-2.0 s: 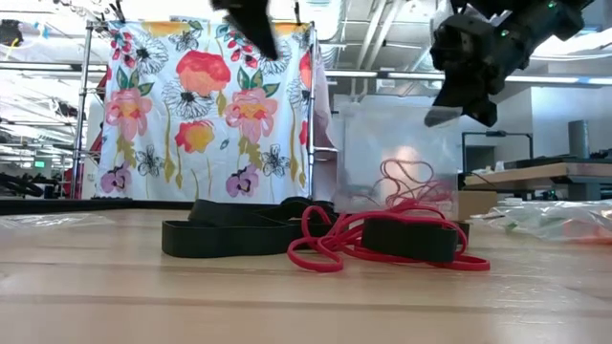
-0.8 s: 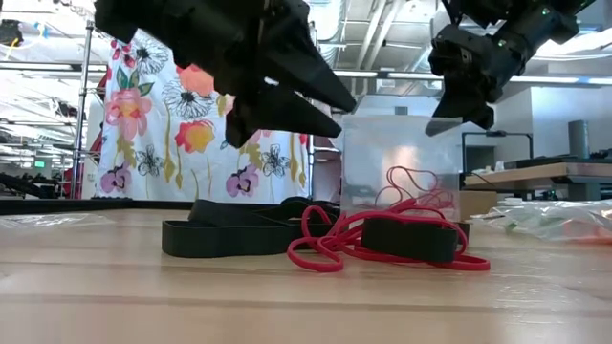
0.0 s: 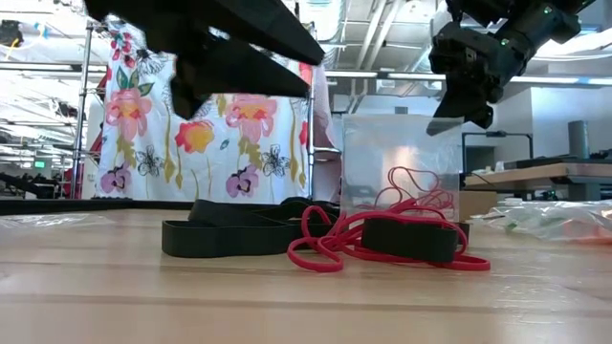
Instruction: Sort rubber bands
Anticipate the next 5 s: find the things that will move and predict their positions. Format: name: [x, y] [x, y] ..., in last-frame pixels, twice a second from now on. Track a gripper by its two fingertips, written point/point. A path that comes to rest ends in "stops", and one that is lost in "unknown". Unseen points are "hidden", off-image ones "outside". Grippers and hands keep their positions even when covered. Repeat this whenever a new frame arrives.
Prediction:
long thin red rubber band: [349, 237] [349, 237] [349, 237] [352, 234] [356, 229] [361, 216] [377, 148] [366, 79] [410, 120] [380, 151] [367, 177]
large wide black rubber band: [251, 229] [251, 229] [251, 229] [259, 227] [272, 223] stops
robot's left gripper: [308, 88]/[321, 60] [321, 148]/[342, 133] [316, 195]/[337, 190] [309, 216]/[329, 213] [333, 204]/[334, 203] [363, 173]/[364, 173] outside outside outside [366, 55]/[366, 54] [280, 163]/[293, 153]

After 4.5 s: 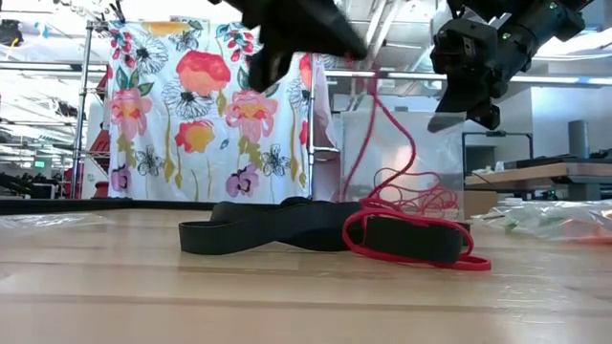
long thin red rubber band: [380, 151] [367, 177] [354, 203] [344, 225] stops
robot's left gripper: [366, 55]/[366, 54] [280, 163]/[293, 153] [401, 168]/[421, 159] [375, 228]/[393, 226] [446, 141]/[447, 140] [408, 172]/[421, 168] [381, 191]/[403, 185] [375, 193]/[397, 188] [378, 198]/[401, 195] [378, 214]/[398, 214] [433, 145]/[433, 145]

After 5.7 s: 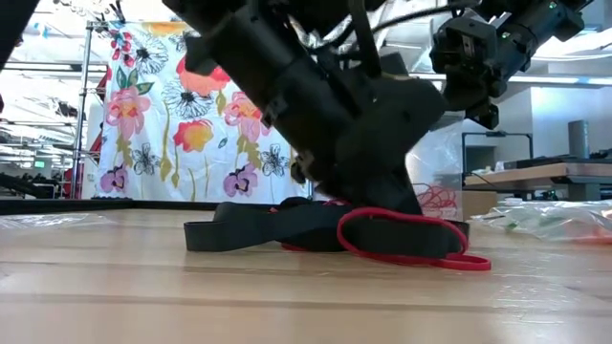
long thin red rubber band: [346, 223] [356, 192] [381, 107] [396, 41] [417, 44] [423, 54] [410, 67] [406, 68] [405, 72] [413, 71] [423, 58]
robot's left gripper: [397, 222]/[418, 225] [399, 211]/[401, 211] [390, 19]/[391, 19] outside [408, 23]/[408, 23] [419, 2]/[419, 2] [411, 21]/[411, 21] [410, 23]/[410, 23] [412, 18]/[412, 18] [429, 34]/[429, 34] [438, 5]/[438, 5]

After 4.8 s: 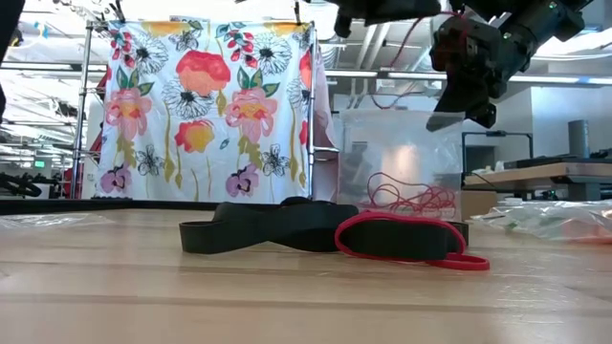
long thin red rubber band: [416, 60] [433, 54] [439, 53] [412, 59] [409, 67] [402, 61] [402, 84] [399, 103] [401, 134] [399, 143] [396, 158]
robot's left gripper: [440, 7]/[440, 7] outside outside [418, 5]/[418, 5] [411, 21]/[411, 21] [412, 14]/[412, 14] [415, 31]/[415, 31] [414, 50]/[414, 50] [407, 58]/[413, 58] [352, 35]/[357, 37] [333, 52]/[336, 53]

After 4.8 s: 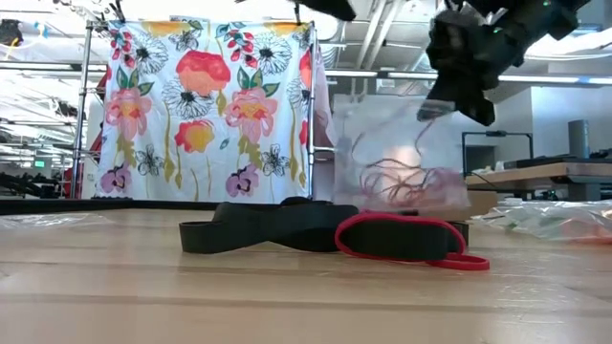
clear plastic bag: [398, 154] [395, 161] [393, 166] [395, 166] [396, 166] [398, 167] [396, 165] [390, 160] [384, 155] [382, 152] [381, 150]
long thin red rubber band: [396, 149] [395, 170] [395, 188] [398, 189] [399, 189] [401, 190] [399, 189] [392, 184] [387, 180] [384, 177] [383, 176]
thin dark red rubber band: [309, 210] [309, 210] [309, 210] [309, 210] [308, 210] [306, 209] [325, 174] [378, 88] [413, 20] [389, 30] [396, 51]
bundle of thin red rubber bands: [407, 185] [402, 191] [398, 195] [401, 197] [402, 197] [404, 198] [402, 197] [395, 191] [390, 187] [387, 184] [386, 183]
robot's left gripper: [349, 17]/[353, 18] [318, 116]/[316, 113] [292, 201]/[284, 201] [306, 171]/[296, 167] [312, 213]/[307, 210] [307, 227]/[302, 227] [330, 52]/[330, 52] outside outside outside outside
robot's right gripper: [420, 116]/[420, 117] [415, 121]/[415, 122] [415, 123]/[415, 124] [418, 125]/[418, 126] [418, 125]/[418, 126] [420, 127]/[420, 128] [420, 127]/[420, 128] [418, 126]/[419, 126] [407, 113]/[407, 114] stops

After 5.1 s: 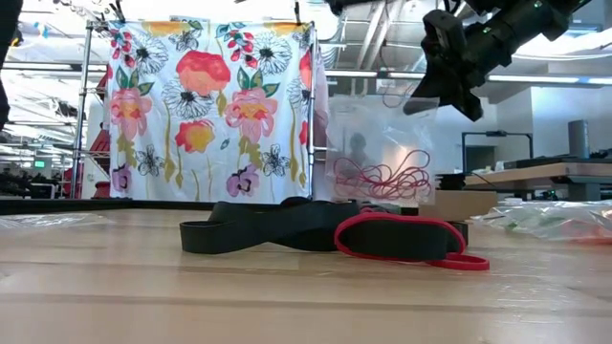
clear plastic bag: [381, 150] [381, 149] [381, 149] [381, 149] [388, 157] [393, 161] stops
long thin red rubber band: [382, 176] [382, 175] [382, 175] [382, 175] [391, 182] [396, 186] stops
thin dark red rubber band: [397, 55] [394, 84] [387, 109] [382, 136] [388, 166] [392, 185] stops
large wide black rubber band: [270, 227] [270, 227] [270, 227] [270, 227] [270, 227] [270, 227] [270, 227] [270, 227] [280, 229] [246, 232] [240, 232]
short wide black rubber band: [403, 240] [403, 240] [403, 240] [403, 240] [403, 240] [403, 240] [403, 240] [403, 240] [418, 241] [419, 241] [442, 223]
thick red rubber band: [411, 242] [411, 242] [411, 242] [411, 242] [411, 242] [411, 242] [411, 242] [411, 242] [417, 245] [411, 246] [431, 248]
bundle of thin red rubber bands: [385, 183] [384, 182] [384, 182] [384, 182] [393, 189] [398, 193] stops
robot's left gripper: outside [395, 36]/[395, 36] [382, 58]/[382, 58] [374, 85]/[378, 81] [363, 73]/[364, 67] [393, 46]/[389, 32] [374, 169]/[378, 166] [382, 182]/[386, 172] [391, 259]/[398, 252] [327, 271]/[326, 268] [355, 109]/[355, 109]

